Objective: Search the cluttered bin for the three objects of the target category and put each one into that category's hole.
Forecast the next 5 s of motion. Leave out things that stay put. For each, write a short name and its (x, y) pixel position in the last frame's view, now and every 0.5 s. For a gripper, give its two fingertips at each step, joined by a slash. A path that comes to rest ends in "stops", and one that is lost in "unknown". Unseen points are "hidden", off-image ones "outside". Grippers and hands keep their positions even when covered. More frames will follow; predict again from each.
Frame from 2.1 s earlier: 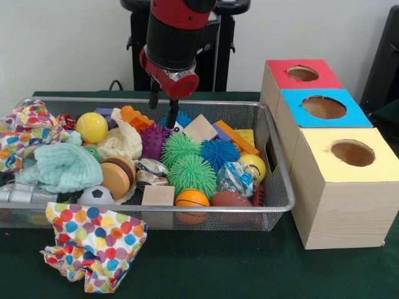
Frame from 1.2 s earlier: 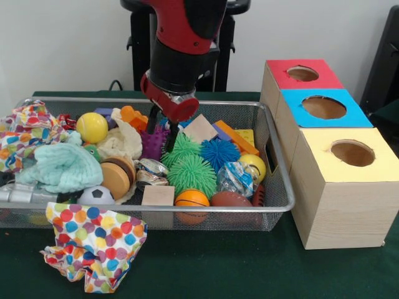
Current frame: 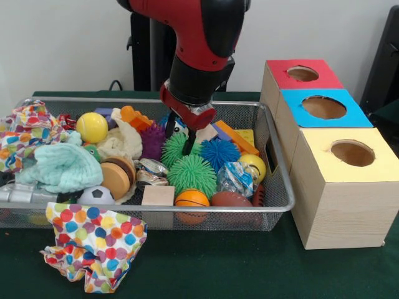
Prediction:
green spiky ball: (181, 151) (181, 151) (180, 152) (178, 153) (183, 116) (148, 92) (106, 98) (70, 121) (60, 125) (64, 127) (64, 128)
gripper: (185, 151)/(171, 138) (185, 156)/(172, 143) (175, 154)/(175, 154) (176, 138)/(176, 138) (170, 86)/(170, 86) (125, 77)/(125, 77) (83, 97)/(83, 97) (56, 113)/(56, 113) (59, 118)/(59, 118) (67, 130)/(55, 113) (70, 128)/(57, 112)

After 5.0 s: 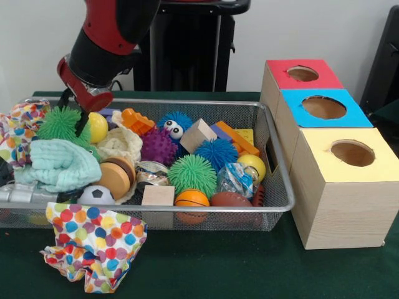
wooden cube: (198, 136) (198, 136) (198, 136) (198, 136) (198, 136) (198, 136) (197, 139) (196, 138) (194, 138) (188, 140) (189, 141)
gripper: (68, 130)/(56, 113) (73, 117)/(60, 100) (88, 90)/(74, 74) (122, 99)/(107, 83) (159, 108)/(145, 94) (184, 116)/(171, 102) (190, 124)/(178, 110) (183, 124)/(172, 110) (179, 123)/(169, 109) (167, 133)/(158, 119) (165, 138)/(157, 125)

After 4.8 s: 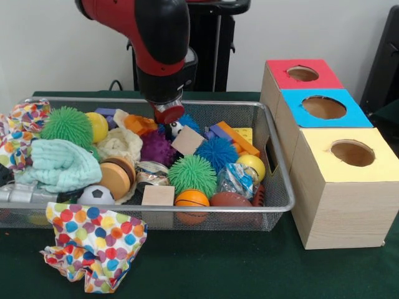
blue spiky ball with eyes: (180, 130) (182, 129) (184, 128) (165, 130) (143, 127) (121, 123) (119, 123) (143, 126) (161, 129) (166, 129) (166, 128)
purple knobbly ball: (157, 148) (160, 148) (160, 148) (153, 149) (141, 153) (131, 154) (134, 154) (144, 153) (153, 151) (156, 149) (156, 149)
orange toy brick: (140, 125) (144, 126) (145, 125) (132, 123) (106, 133) (85, 141) (87, 142) (100, 138) (108, 135) stops
gripper: (163, 137)/(155, 123) (172, 139)/(164, 126) (169, 133)/(169, 133) (150, 134)/(150, 134) (125, 133)/(125, 133) (98, 134)/(98, 134) (92, 138)/(92, 138) (124, 140)/(124, 140) (154, 133)/(151, 130) (173, 137)/(159, 124) (176, 123)/(161, 110)

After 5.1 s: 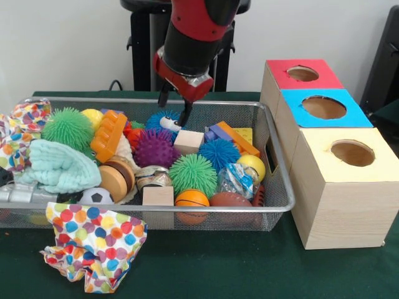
blue spiky ball with eyes: (219, 155) (219, 155) (219, 155) (219, 155) (219, 155) (219, 155) (220, 154) (220, 153) (218, 154) (214, 154) (207, 154)
wooden cube: (188, 145) (188, 145) (188, 145) (188, 145) (188, 145) (188, 145) (188, 145) (188, 145) (187, 145) (185, 145) (180, 145)
gripper: (175, 120)/(160, 106) (186, 116)/(171, 102) (205, 119)/(190, 106) (215, 131)/(200, 118) (224, 161)/(209, 149) (225, 171)/(212, 158) (228, 152)/(216, 139) (229, 147)/(216, 134) (223, 154)/(211, 141) (212, 149)/(208, 144) (194, 145)/(194, 145)

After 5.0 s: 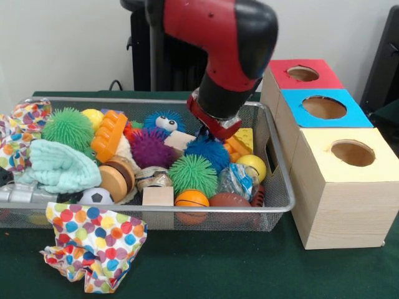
blue spiky ball with eyes: (207, 154) (173, 145) (112, 145) (121, 151) (154, 149) (170, 145) (187, 137) (206, 115) (197, 107) (191, 120) (201, 117)
orange toy brick: (108, 135) (108, 135) (108, 135) (115, 133) (123, 135) stops
gripper: (195, 146)/(195, 146) (155, 129)/(155, 129) (104, 121)/(104, 121) (129, 136)/(129, 136) (167, 135)/(167, 135) (178, 132)/(178, 132) (201, 123)/(201, 123) (201, 93)/(201, 93) (201, 90)/(201, 90) (194, 105)/(194, 105) (208, 105)/(208, 105)

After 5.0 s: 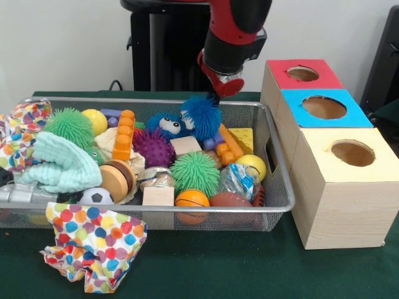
blue spiky ball with eyes: (201, 117) (208, 116) (216, 115) (199, 123) stops
gripper: (208, 105)/(208, 105) (217, 106)/(217, 106) (227, 107)/(226, 106) (230, 113)/(220, 100) (225, 114)/(216, 100) (191, 116)/(183, 102) (155, 120)/(146, 106) (185, 147)/(173, 134) (212, 174)/(196, 164) (225, 196)/(207, 188) (219, 204)/(200, 196)

